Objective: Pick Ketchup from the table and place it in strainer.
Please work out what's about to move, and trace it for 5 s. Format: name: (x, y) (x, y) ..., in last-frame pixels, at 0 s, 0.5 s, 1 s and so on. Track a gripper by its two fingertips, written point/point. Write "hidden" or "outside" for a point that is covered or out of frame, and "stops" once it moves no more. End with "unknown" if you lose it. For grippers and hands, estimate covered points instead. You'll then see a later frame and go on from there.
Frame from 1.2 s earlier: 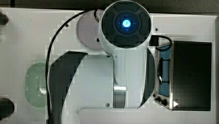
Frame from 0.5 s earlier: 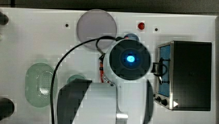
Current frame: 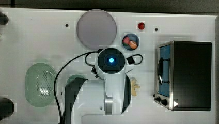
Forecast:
red ketchup bottle: hidden hidden hidden (106, 73) (106, 71) (106, 71) (96, 66) (65, 74) (45, 79) (42, 82) (44, 85)
gripper: (117, 79)/(100, 73) (113, 73)/(97, 74) (113, 75)/(98, 77) (112, 77)/(99, 79) (110, 77)/(101, 78) (114, 78)/(102, 79) (106, 72)/(92, 74) (67, 82)/(54, 84) (46, 86)/(33, 87) (46, 89)/(32, 87) (45, 86)/(28, 84)

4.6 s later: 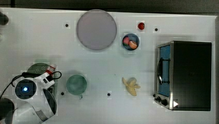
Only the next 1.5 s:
gripper: (47, 90)/(33, 88) (44, 81)/(26, 79) (64, 64)/(45, 57) (131, 62)/(116, 44)

